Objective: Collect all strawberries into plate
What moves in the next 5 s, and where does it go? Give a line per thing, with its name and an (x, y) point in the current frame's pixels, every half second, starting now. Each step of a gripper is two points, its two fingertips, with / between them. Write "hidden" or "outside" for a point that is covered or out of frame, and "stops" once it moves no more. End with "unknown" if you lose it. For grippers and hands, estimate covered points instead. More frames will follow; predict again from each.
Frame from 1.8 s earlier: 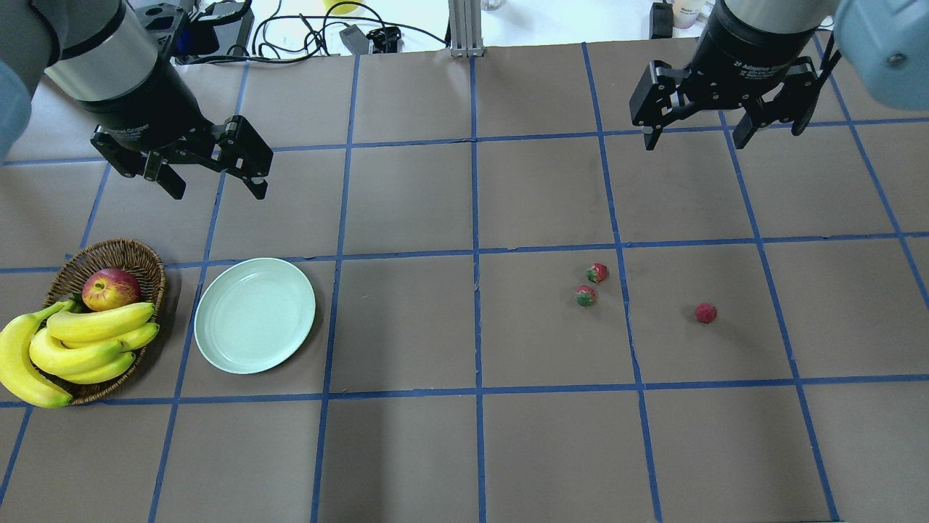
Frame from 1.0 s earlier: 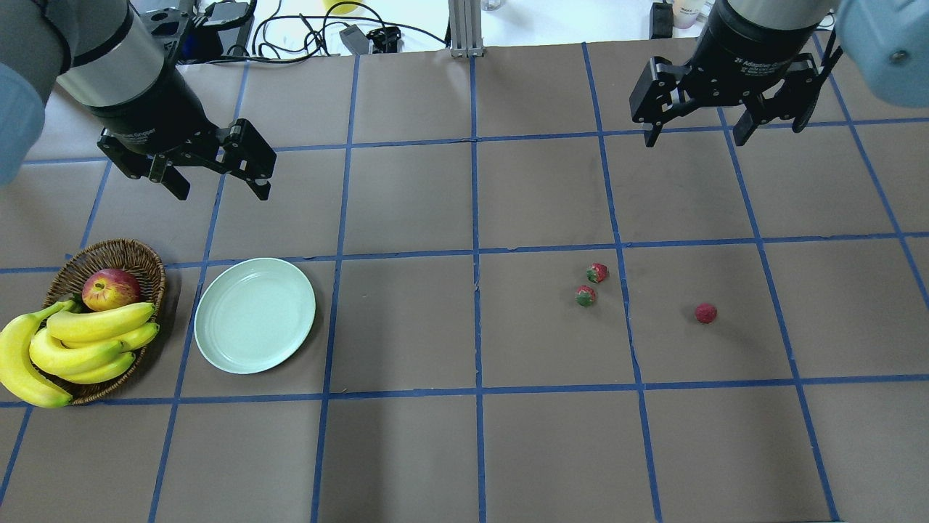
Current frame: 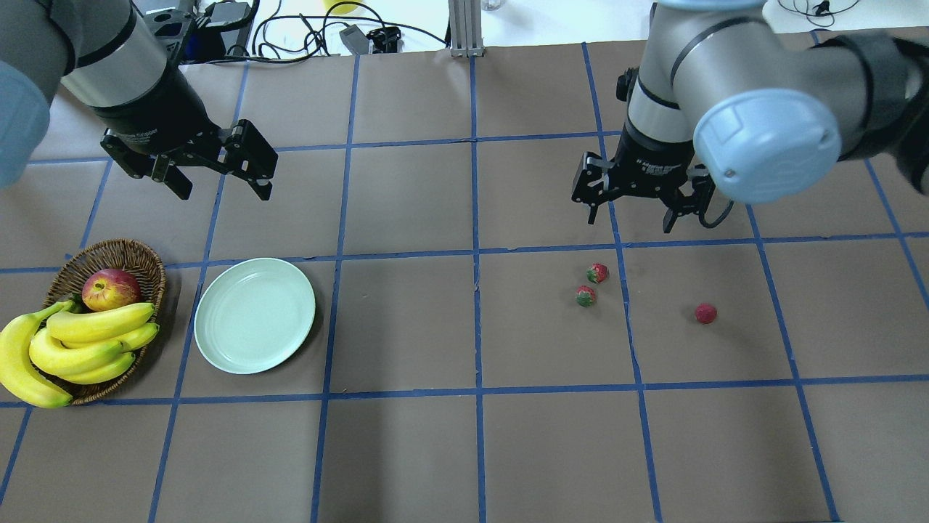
red strawberry with green top: (585, 295) (585, 295) (585, 295) (585, 296) (585, 297) (541, 297) (485, 297) (431, 297) (390, 304) (381, 337) (369, 345)
robot's right gripper: (596, 216)/(665, 224) (579, 275)/(634, 298) (569, 275)/(614, 305) (566, 275)/(608, 304) (568, 284)/(602, 307) (576, 290)/(591, 300) (505, 287)/(521, 297) (418, 294)/(434, 304) (386, 297)/(402, 307) (388, 292)/(423, 313) (464, 248)/(505, 265)

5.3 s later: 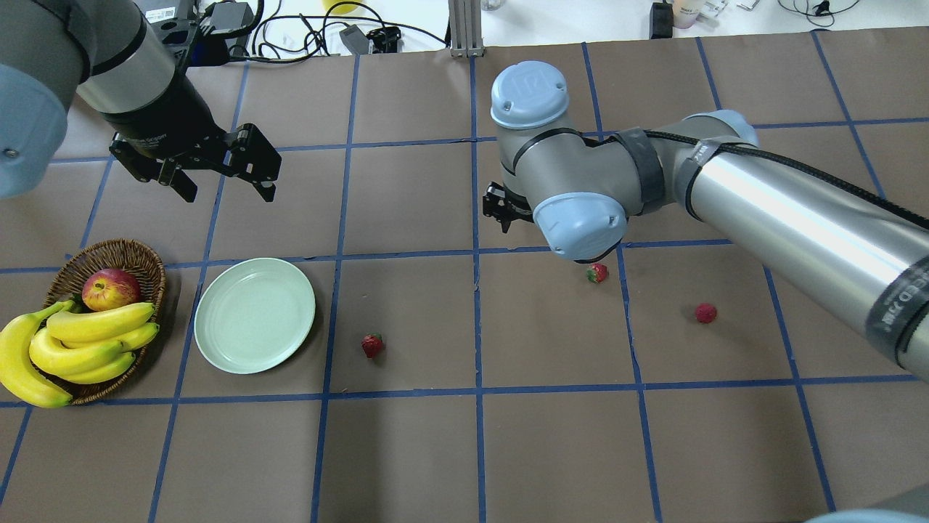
red strawberry with green top: (597, 273) (597, 273) (597, 273) (597, 273) (591, 270) (527, 279) (441, 292) (409, 296) stops
robot's right gripper: (515, 228)/(567, 244) (575, 241)/(627, 255) (577, 256)/(627, 272) (577, 264)/(621, 278) (588, 269)/(607, 274) (520, 277)/(539, 281) (421, 292)/(439, 297) (395, 293)/(416, 300) (415, 275)/(466, 292) (520, 242)/(575, 259) (609, 250)/(668, 258)

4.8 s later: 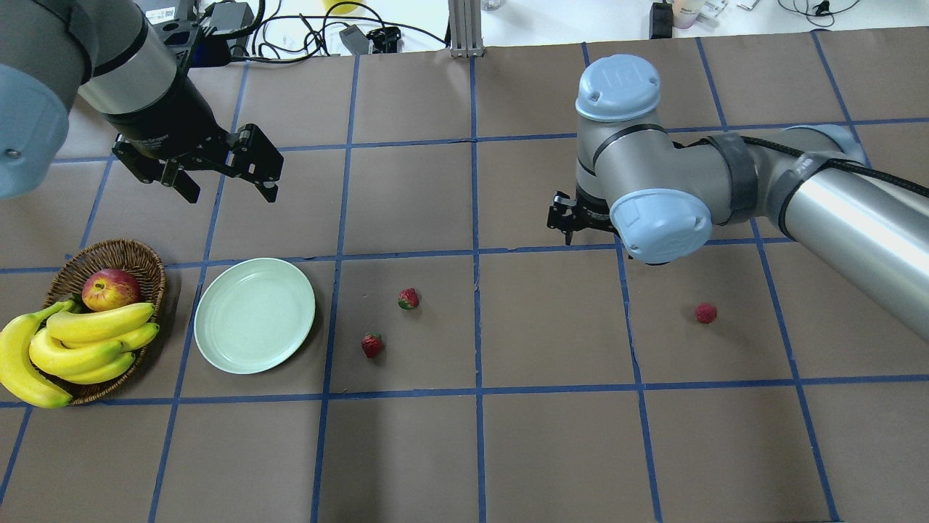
round red strawberry: (705, 312) (705, 312) (705, 312) (694, 309) (669, 301) (644, 294) (523, 298) (435, 317) (425, 328) stops
robot's right gripper: (573, 239)/(630, 252) (651, 271)/(711, 275) (689, 303)/(746, 305) (680, 312)/(732, 315) (692, 314)/(714, 316) (642, 297)/(661, 299) (510, 296)/(528, 301) (430, 316)/(448, 322) (415, 331)/(434, 338) (412, 304)/(464, 320) (519, 232)/(581, 249)

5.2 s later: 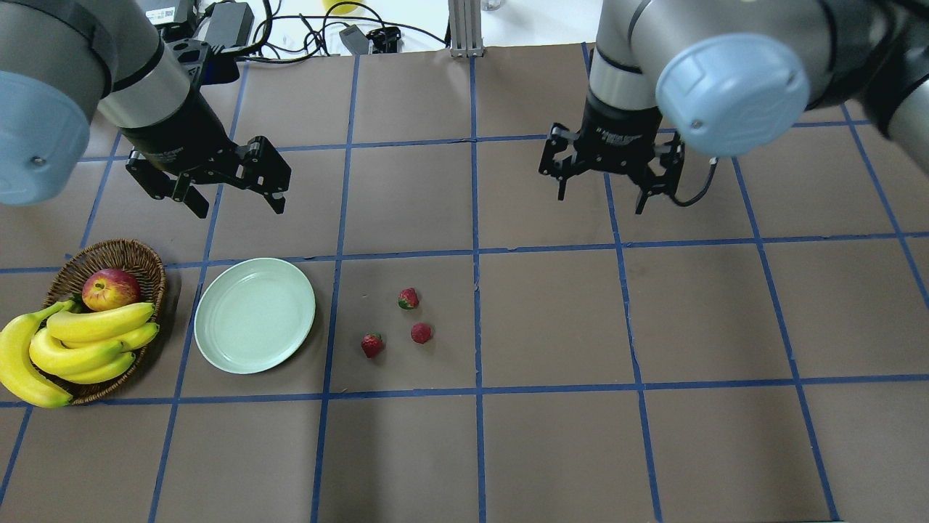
red strawberry with green top: (372, 346) (372, 346) (372, 346) (372, 346) (372, 346) (372, 346) (372, 346) (372, 346) (348, 317) (305, 285) (246, 284)
robot's left gripper: (208, 209)/(278, 204) (257, 256)/(321, 252) (336, 305)/(397, 300) (339, 313)/(395, 313) (336, 325)/(389, 328) (339, 332)/(391, 335) (346, 338)/(396, 340) (356, 341)/(389, 342) (351, 326)/(370, 326) (290, 276)/(310, 274) (217, 286)/(236, 283)
robot's right gripper: (564, 196)/(633, 209) (569, 110)/(649, 118) (560, 117)/(638, 118) (562, 121)/(639, 120) (575, 111)/(654, 111) (601, 98)/(682, 101) stops

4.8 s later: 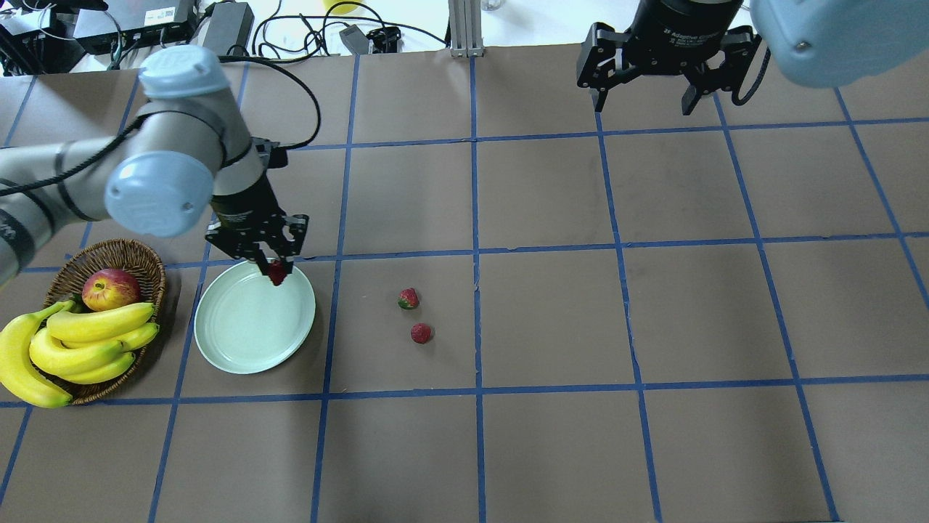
red strawberry with green top: (277, 272) (218, 296) (222, 299) (227, 302) stops
red strawberry with green top: (408, 298) (408, 298) (408, 298) (408, 298) (408, 298) (408, 298) (408, 298) (408, 298) (405, 292) (360, 284) (283, 278)
robot's left gripper: (235, 273)/(255, 272) (211, 295)/(231, 293) (215, 298)/(236, 296) (195, 276)/(247, 272) (234, 255)/(287, 249) (306, 267)/(360, 257) (357, 284)/(406, 272) (376, 296)/(423, 286) (395, 299)/(416, 295) (372, 272)/(390, 268) (289, 269)/(307, 265)

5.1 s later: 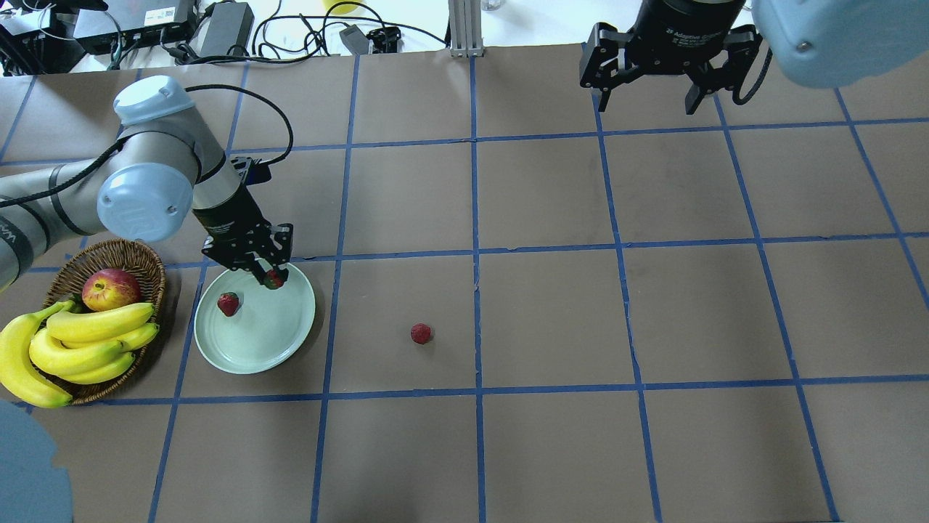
red strawberry with green top: (274, 278) (249, 311) (236, 341) (232, 349) stops
round red strawberry: (421, 333) (421, 333) (421, 333) (421, 333) (421, 333) (421, 333) (421, 333) (418, 322) (414, 309) (341, 288) (270, 270)
robot's left gripper: (279, 273)/(297, 270) (230, 301)/(259, 298) (235, 274)/(289, 265) (308, 269)/(364, 257) (367, 294)/(421, 280) (382, 327)/(434, 313) (397, 338)/(438, 326) (412, 338)/(433, 331) (408, 317)/(426, 311) (330, 263)/(349, 258) (263, 277)/(281, 273)

